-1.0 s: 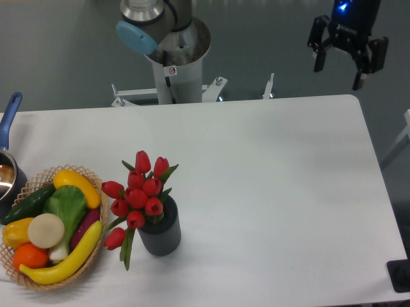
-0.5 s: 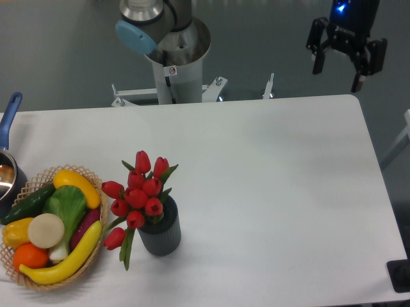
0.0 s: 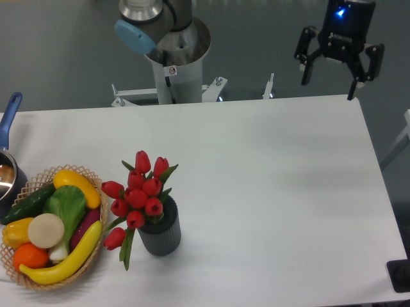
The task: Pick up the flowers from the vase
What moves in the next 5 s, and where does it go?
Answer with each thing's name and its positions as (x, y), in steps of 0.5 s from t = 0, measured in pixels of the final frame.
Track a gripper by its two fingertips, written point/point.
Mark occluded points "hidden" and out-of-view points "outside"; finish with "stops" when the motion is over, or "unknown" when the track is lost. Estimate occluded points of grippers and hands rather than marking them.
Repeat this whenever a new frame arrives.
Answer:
gripper: (348, 98)/(305, 84) (331, 122)/(283, 111) (292, 151)/(248, 135) (258, 173)/(219, 152) (221, 183)/(191, 159) (195, 192)/(167, 164) (180, 206)/(154, 177) (172, 214)/(146, 184) (166, 219)/(141, 188) (165, 221)/(139, 190) (157, 218)/(143, 201)

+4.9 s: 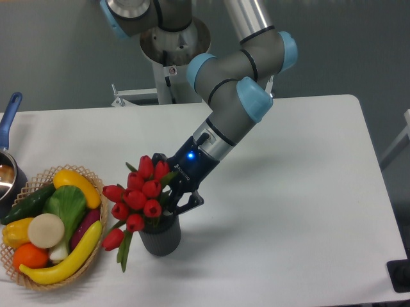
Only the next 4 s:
red tulip bouquet: (137, 206) (140, 206) (143, 194) (151, 184) (163, 175) (184, 164) (235, 157) (287, 157) (309, 157)
gripper: (158, 219)/(142, 200) (157, 216)/(146, 203) (158, 206)/(145, 192) (158, 196)/(142, 181) (171, 191)/(153, 176) (184, 179)/(164, 163) (229, 180)/(207, 164) (292, 185)/(270, 173) (302, 180)/(279, 168)

